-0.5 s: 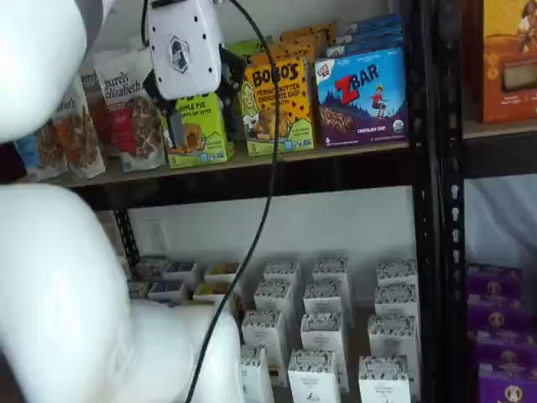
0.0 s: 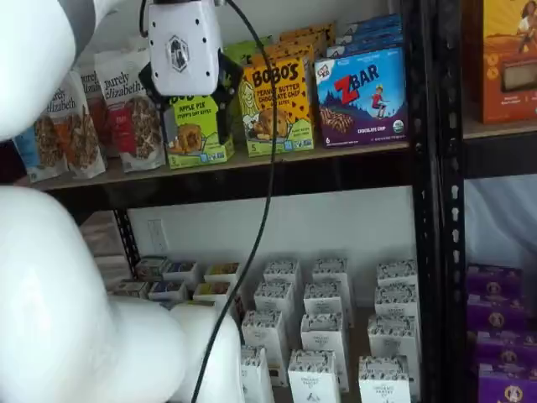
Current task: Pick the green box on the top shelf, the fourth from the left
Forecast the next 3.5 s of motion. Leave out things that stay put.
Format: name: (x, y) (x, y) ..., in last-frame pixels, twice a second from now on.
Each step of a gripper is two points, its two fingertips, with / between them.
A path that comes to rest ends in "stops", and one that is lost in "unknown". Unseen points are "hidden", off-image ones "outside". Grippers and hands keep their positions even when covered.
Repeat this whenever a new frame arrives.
white gripper with black fingers: (172, 142)/(223, 144) (171, 140)/(222, 141) (169, 139)/(221, 139) (167, 141)/(216, 141) (165, 146)/(211, 146) (162, 142)/(207, 142) (160, 133)/(206, 131) (159, 125)/(205, 123)

